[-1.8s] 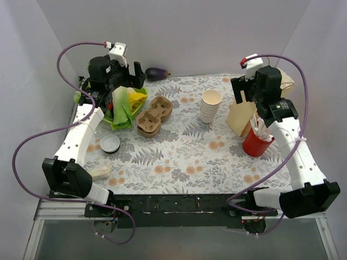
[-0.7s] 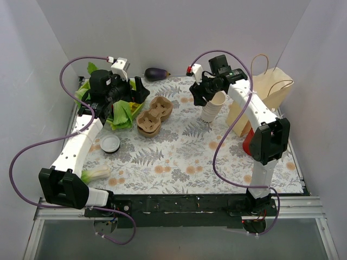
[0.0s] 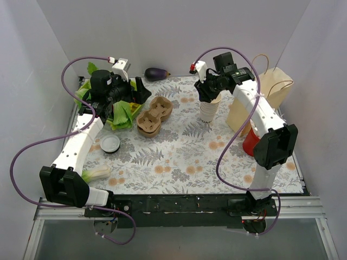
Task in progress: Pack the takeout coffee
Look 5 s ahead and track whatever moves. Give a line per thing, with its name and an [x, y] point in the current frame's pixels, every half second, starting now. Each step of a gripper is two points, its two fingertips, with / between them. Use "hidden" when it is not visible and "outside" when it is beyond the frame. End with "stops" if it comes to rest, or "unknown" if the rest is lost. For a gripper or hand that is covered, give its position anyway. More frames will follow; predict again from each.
stack of white paper cups: [209, 108] [209, 108] [208, 107] [208, 107] [208, 109] [208, 111] [208, 113] stops
robot's left gripper: [135, 88]/[151, 93] [135, 90]/[152, 94] [136, 90]/[152, 94] [136, 90]/[152, 95] [146, 94]/[159, 97] [165, 95]/[176, 96] [179, 95]/[190, 95] [178, 95]/[188, 96] [177, 99]/[187, 99] [181, 99]/[191, 97] [190, 100]/[198, 98]
robot's right gripper: [200, 100]/[203, 96] [203, 102]/[204, 100] [205, 101]/[205, 101] [206, 100]/[206, 100] [211, 96]/[211, 96] [213, 95]/[213, 95] [210, 98]/[210, 98] [208, 102]/[208, 101] stops

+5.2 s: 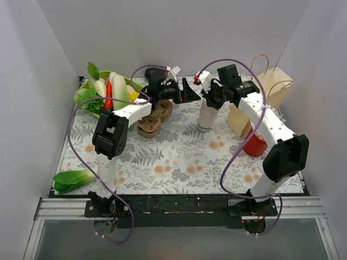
single white paper cup: [210, 106] [210, 106] [210, 106] [209, 105] [209, 97] [211, 86] [201, 130] [191, 144] [189, 146] stops
stack of white paper cups: [208, 114] [207, 115] [207, 115] [207, 113] [207, 106] stops
robot's left gripper: [193, 101]/[201, 98] [195, 104]/[203, 101] [195, 104]/[203, 101] [196, 103]/[204, 100] [195, 106]/[203, 103] [195, 96]/[203, 94] [163, 83]/[177, 84] [146, 99]/[163, 104] [140, 99]/[158, 104] stops
robot's right gripper: [208, 104]/[208, 104] [208, 105]/[208, 105] [207, 105]/[207, 105] [207, 104]/[207, 104] [207, 95]/[207, 95] [212, 79]/[212, 79] [198, 137]/[198, 137] [194, 148]/[194, 148] [191, 152]/[191, 152] [191, 152]/[190, 150] [192, 146]/[190, 141]

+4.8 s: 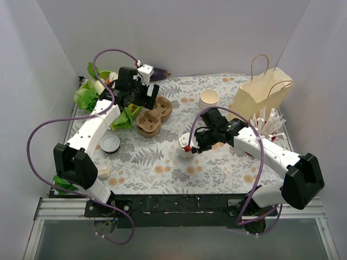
white plastic cup lid: [110, 143] [110, 143] [110, 143] [110, 143] [110, 143] [110, 143] [110, 143] [123, 135] [148, 127] [184, 127] [190, 131]
robot's left gripper: [138, 96]/[156, 103] [136, 108]/[151, 118] [118, 142]/[128, 152] [113, 143]/[120, 150] [115, 143]/[121, 148] [117, 148]/[119, 150] [116, 147]/[116, 148] [115, 143]/[115, 144] [159, 127]/[160, 127] [184, 130]/[184, 131] [187, 133]/[188, 133]
robot's right gripper: [192, 150]/[191, 146] [197, 140]/[197, 134] [200, 136]/[201, 130] [201, 136]/[202, 130] [204, 135]/[205, 129] [205, 134]/[206, 129] [205, 136]/[206, 130] [202, 135]/[204, 130] [198, 127]/[201, 121] [203, 125]/[208, 119] [200, 134]/[205, 126]

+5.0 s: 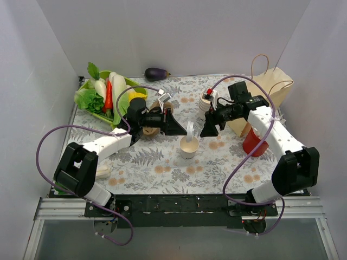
white plastic cup lid: [190, 132] [189, 138] [190, 139] [189, 140] [189, 140] [188, 139] [187, 139] [187, 139] stops
robot's left gripper: [187, 133]/[187, 133] [187, 139]/[187, 139] [187, 142]/[187, 142] [187, 142]/[187, 143] [186, 142]/[187, 142] [184, 140]/[186, 142] [182, 139]/[184, 141] [181, 140]/[184, 142] [179, 140]/[183, 142] stops
robot's right gripper: [200, 135]/[204, 126] [198, 141]/[200, 132] [196, 143]/[198, 133] [194, 143]/[196, 134] [192, 141]/[194, 132] [189, 140]/[190, 132] [187, 139]/[188, 132] [185, 140]/[186, 133] [186, 139]/[187, 132] [186, 137]/[189, 130] [187, 137]/[190, 130]

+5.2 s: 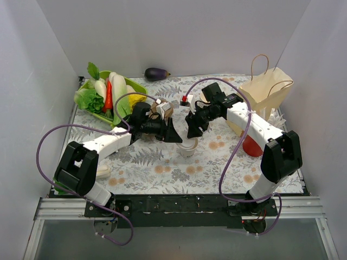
robot's right gripper: [188, 137]/[190, 129] [190, 136]/[195, 129] [191, 139]/[196, 132] [192, 136]/[197, 130] [191, 138]/[196, 134] [191, 138]/[195, 136] [191, 140]/[194, 140] stops

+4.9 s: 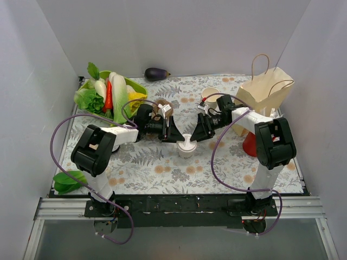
single white paper cup: [186, 147] [183, 149] [181, 151] stops
white plastic cup lid: [186, 143] [183, 145] [181, 147] stops
robot's left gripper: [179, 142]/[185, 140] [176, 143]/[182, 142] [171, 147]/[179, 145] [172, 149]/[179, 147] [172, 150]/[178, 148] [172, 150]/[178, 147] [172, 152]/[177, 148] [172, 152]/[177, 148] [172, 147]/[178, 146] [165, 125]/[173, 129] [130, 111]/[137, 103]
robot's right gripper: [190, 139]/[195, 141] [190, 142]/[194, 143] [188, 145]/[191, 148] [185, 139]/[189, 141] [184, 140]/[186, 142] [183, 141]/[185, 143] [184, 143]/[185, 145] [184, 142]/[185, 144] [185, 140]/[189, 139] [186, 133]/[188, 125] [181, 147]/[175, 131]

